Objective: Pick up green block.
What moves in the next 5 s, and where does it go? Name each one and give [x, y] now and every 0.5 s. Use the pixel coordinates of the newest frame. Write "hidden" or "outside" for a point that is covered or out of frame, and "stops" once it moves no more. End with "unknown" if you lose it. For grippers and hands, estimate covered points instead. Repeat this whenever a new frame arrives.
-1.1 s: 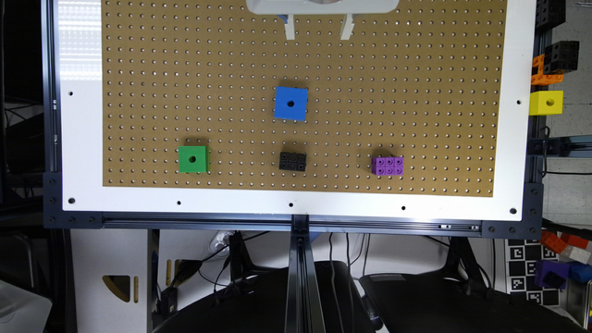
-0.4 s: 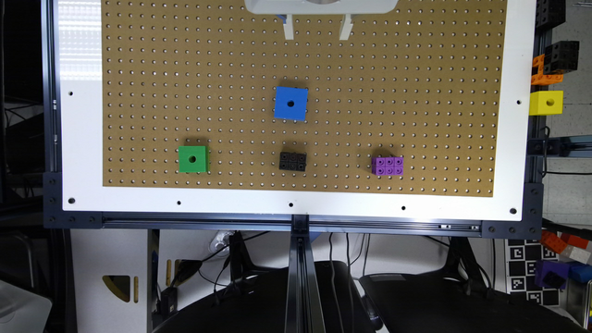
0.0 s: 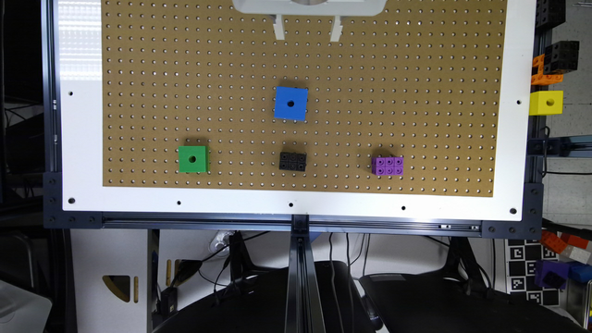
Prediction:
gripper: [307, 32] [266, 37] [218, 82] [197, 91] [169, 114] [159, 122] [160, 133] [165, 145] [173, 146] [177, 150] [181, 160]

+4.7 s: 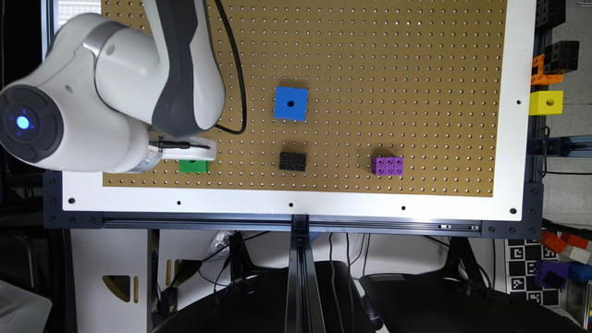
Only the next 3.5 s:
gripper: [183, 153] [184, 159] [191, 158] [193, 162] [195, 163] [195, 163] [185, 163] [175, 162]

